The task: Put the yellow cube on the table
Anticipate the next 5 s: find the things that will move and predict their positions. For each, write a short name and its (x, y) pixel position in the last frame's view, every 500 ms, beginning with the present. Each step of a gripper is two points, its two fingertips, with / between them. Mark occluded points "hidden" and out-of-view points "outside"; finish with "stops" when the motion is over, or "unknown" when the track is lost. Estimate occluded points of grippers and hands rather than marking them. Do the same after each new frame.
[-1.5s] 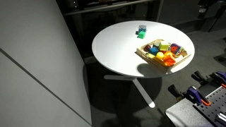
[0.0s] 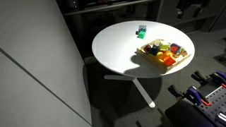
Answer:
yellow-green cube: (164, 46) (164, 46) (164, 46) (164, 46) (164, 46) (164, 46) (164, 46) (163, 43) (162, 39) (161, 34) (156, 35)
black robot gripper: (179, 18)/(195, 17) (172, 24)/(186, 21) (170, 28)/(183, 23) (168, 32)/(182, 27) (164, 39)/(177, 36) (161, 42)/(174, 39) (159, 43)/(172, 41) (158, 42)/(169, 41) (158, 37)/(167, 36) (158, 33)/(166, 32) (154, 31)/(164, 30)

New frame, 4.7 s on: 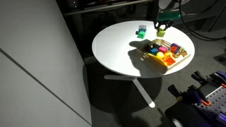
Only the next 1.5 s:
yellow-green cube: (161, 33) (153, 36) (150, 36) (147, 35)
black robot gripper: (158, 31)/(165, 30) (153, 31)/(163, 30) (154, 32)/(165, 30) (157, 33)/(169, 30)

